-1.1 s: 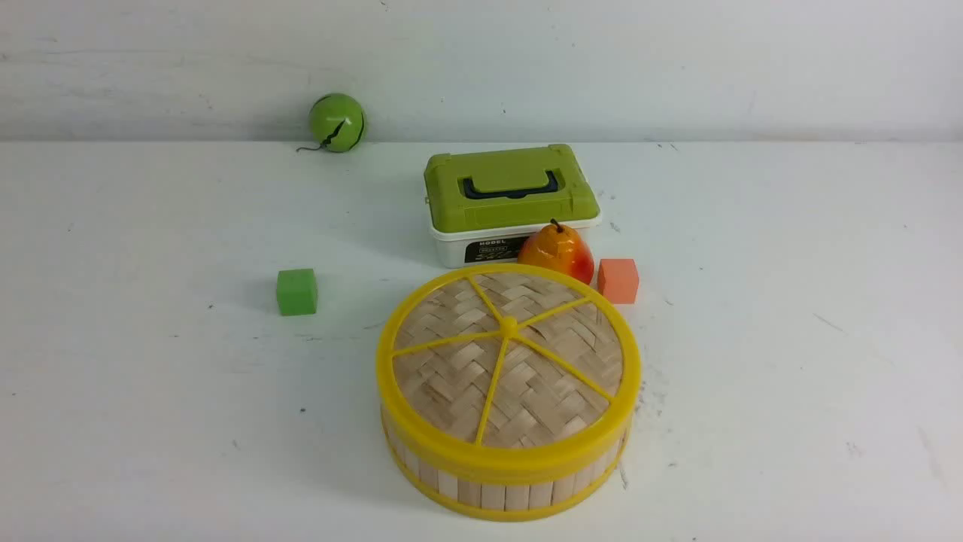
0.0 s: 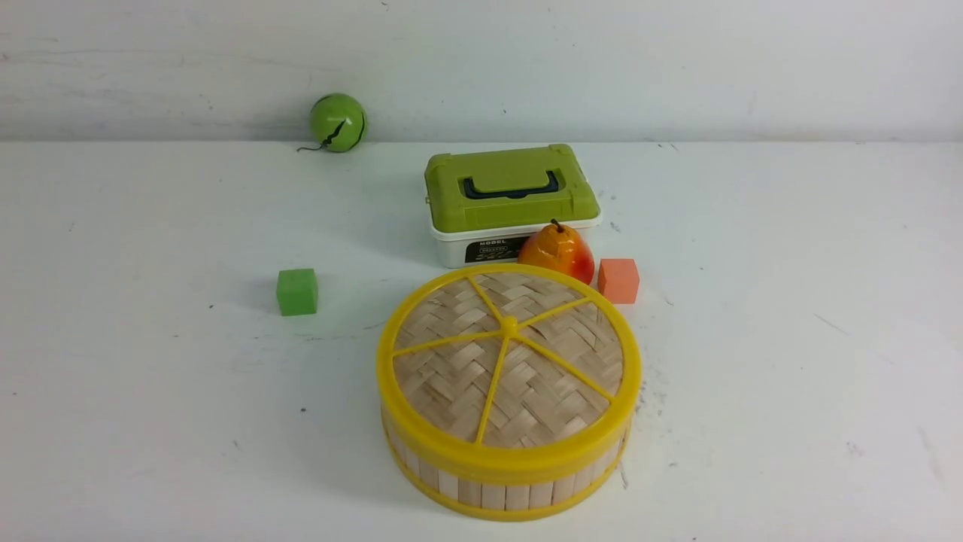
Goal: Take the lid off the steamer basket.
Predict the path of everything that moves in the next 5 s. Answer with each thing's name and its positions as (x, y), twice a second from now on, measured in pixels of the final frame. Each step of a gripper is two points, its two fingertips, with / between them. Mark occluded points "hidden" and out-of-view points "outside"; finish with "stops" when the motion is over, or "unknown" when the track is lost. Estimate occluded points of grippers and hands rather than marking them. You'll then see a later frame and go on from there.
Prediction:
woven steamer lid with yellow rim: (509, 366) (509, 366) (509, 366) (509, 366) (509, 366) (509, 366) (509, 366) (570, 316) (742, 212) (828, 388) (808, 411)
robot's right gripper: outside outside outside outside (766, 309)/(768, 307) (546, 300)/(579, 274) (498, 323)/(529, 300) (507, 323)/(518, 316) (775, 148)/(790, 142) (820, 351)/(834, 349) (797, 372)/(820, 369)

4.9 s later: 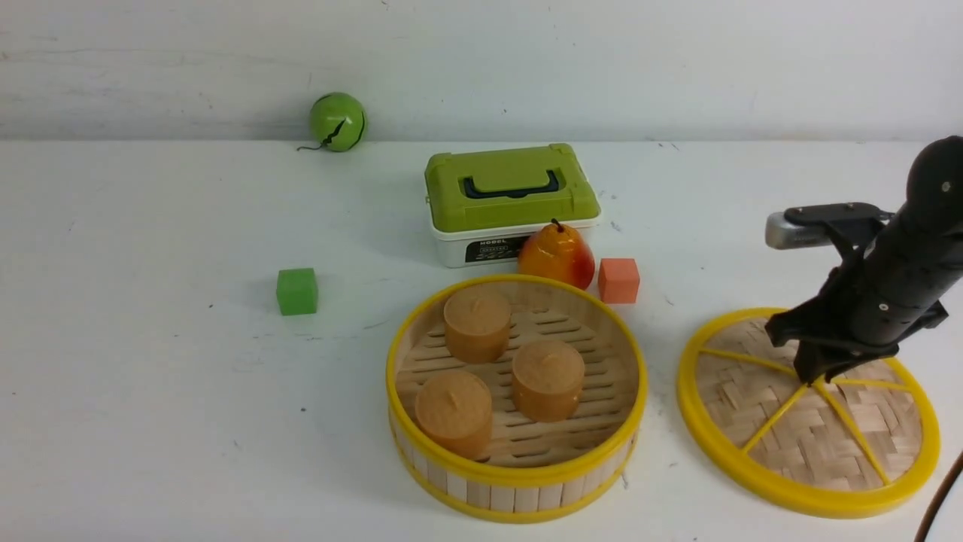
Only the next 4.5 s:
robot's right gripper: (800, 373)/(818, 371) (800, 230)/(830, 228) outside outside outside outside outside stops

